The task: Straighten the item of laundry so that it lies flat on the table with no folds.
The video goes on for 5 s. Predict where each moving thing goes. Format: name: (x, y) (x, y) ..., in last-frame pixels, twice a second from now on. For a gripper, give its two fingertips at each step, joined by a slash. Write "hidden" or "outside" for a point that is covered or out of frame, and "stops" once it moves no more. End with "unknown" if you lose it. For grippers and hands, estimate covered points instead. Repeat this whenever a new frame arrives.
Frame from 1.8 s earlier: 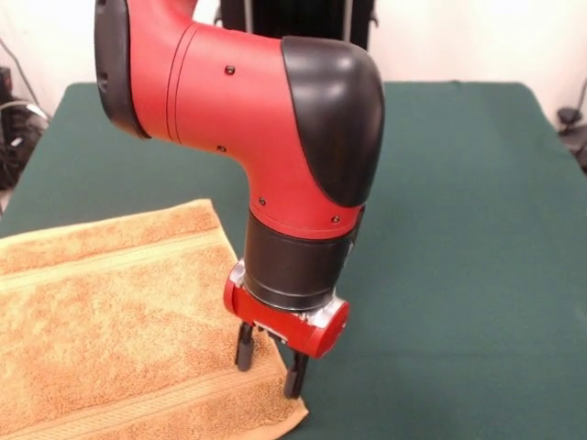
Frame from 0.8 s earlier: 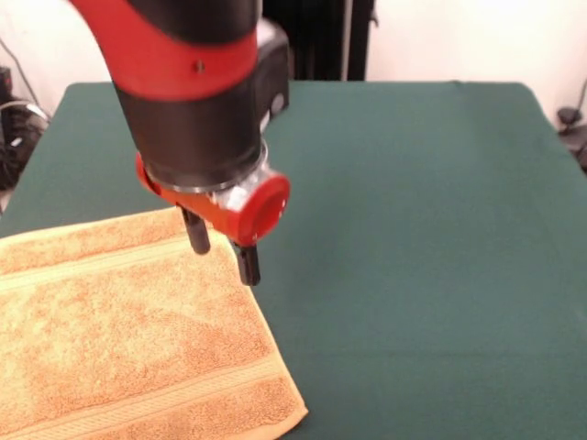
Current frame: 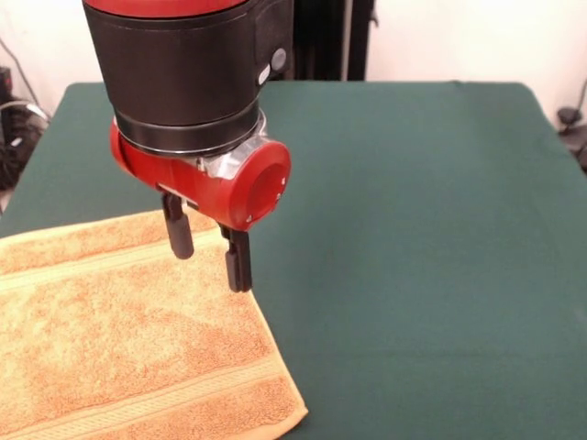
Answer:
gripper: (234, 288)/(192, 262) (183, 316)/(145, 290) (89, 336)/(58, 309) (104, 350)/(71, 326) (142, 369)/(109, 348) (158, 379)/(126, 360) (154, 379)/(123, 359) (122, 325)/(86, 305) (82, 275)/(41, 254) stops

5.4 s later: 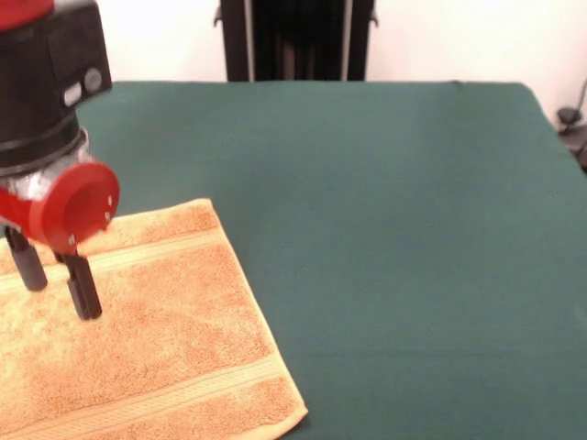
gripper: (85, 315)/(46, 293) (123, 379)/(87, 357) (137, 395)/(104, 374) (116, 387)/(80, 365) (82, 295)/(38, 274) (47, 231)/outside (51, 229)/(4, 210) (40, 267)/outside (68, 294)/(32, 275) (112, 290)/(76, 273) (138, 295)/(102, 279)

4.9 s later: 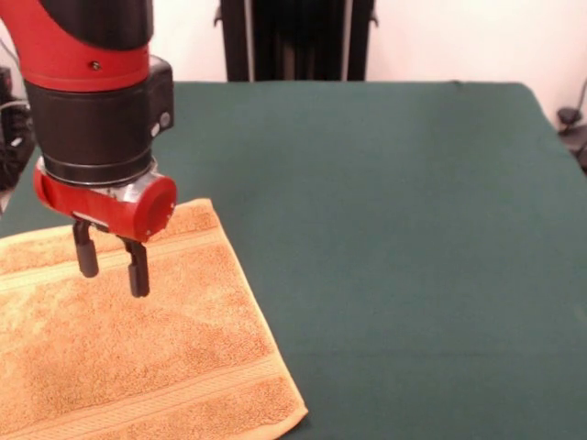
gripper: (138, 295)/(102, 279) (154, 295)/(119, 280) (175, 289)/(141, 276) (195, 284)/(161, 273) (195, 286)/(163, 276) (188, 286)/(157, 275) (189, 286)/(158, 276) (190, 286)/(159, 275) (193, 285)/(162, 275) stops

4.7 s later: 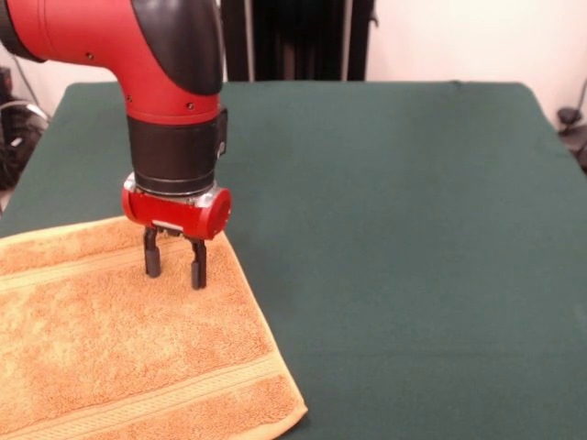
orange towel: (106, 335) (106, 335) (111, 333) (127, 329) (147, 322) (152, 319) stops
gripper: (195, 287)/(163, 278) (196, 287)/(163, 278) (197, 286)/(164, 277) (252, 271)/(220, 263) (318, 255)/(287, 246) (327, 241)/(296, 232) (322, 231)/(293, 222) (326, 210)/(297, 201) (334, 185)/(304, 175) (298, 217)/(266, 205) (179, 291)/(150, 275)

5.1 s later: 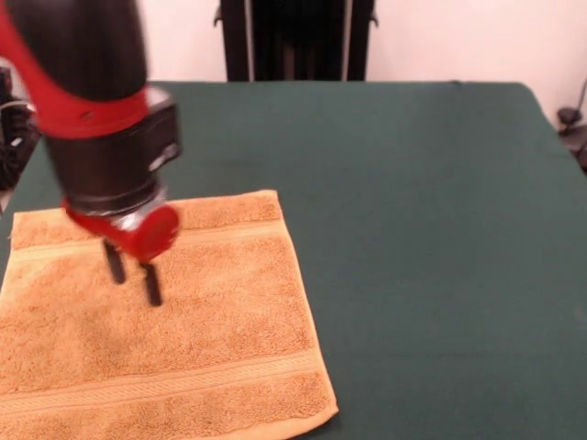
orange towel: (151, 318) (150, 320) (150, 320) (153, 321) (162, 323) (168, 323) (170, 324) (169, 324) (165, 324) (119, 319) (89, 317)
gripper: (142, 307)/(117, 290) (118, 320)/(95, 303) (124, 319)/(98, 302) (149, 319)/(121, 304) (206, 316)/(175, 303) (219, 315)/(187, 303) (217, 316)/(185, 304) (213, 317)/(181, 304) (177, 319)/(147, 304) (61, 316)/(39, 300) (32, 324)/(11, 310)

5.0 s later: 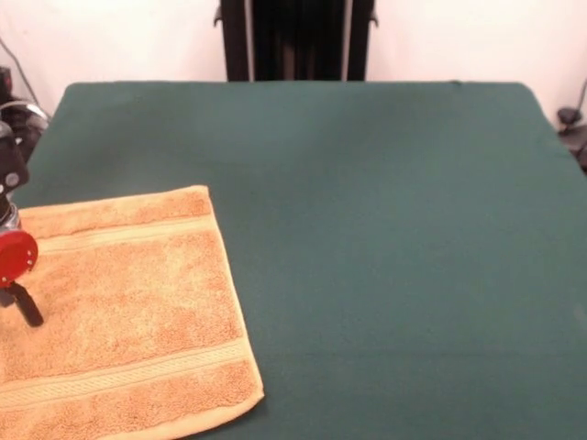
gripper: (33, 323)/(12, 309) (36, 324)/(13, 309) (48, 325)/(20, 311) (67, 316)/(37, 303) (66, 313)/(34, 300) (59, 339)/(27, 324) (44, 364)/(15, 347) (39, 367)/(11, 350) (40, 365)/(13, 348) (37, 315)/(6, 299) outside

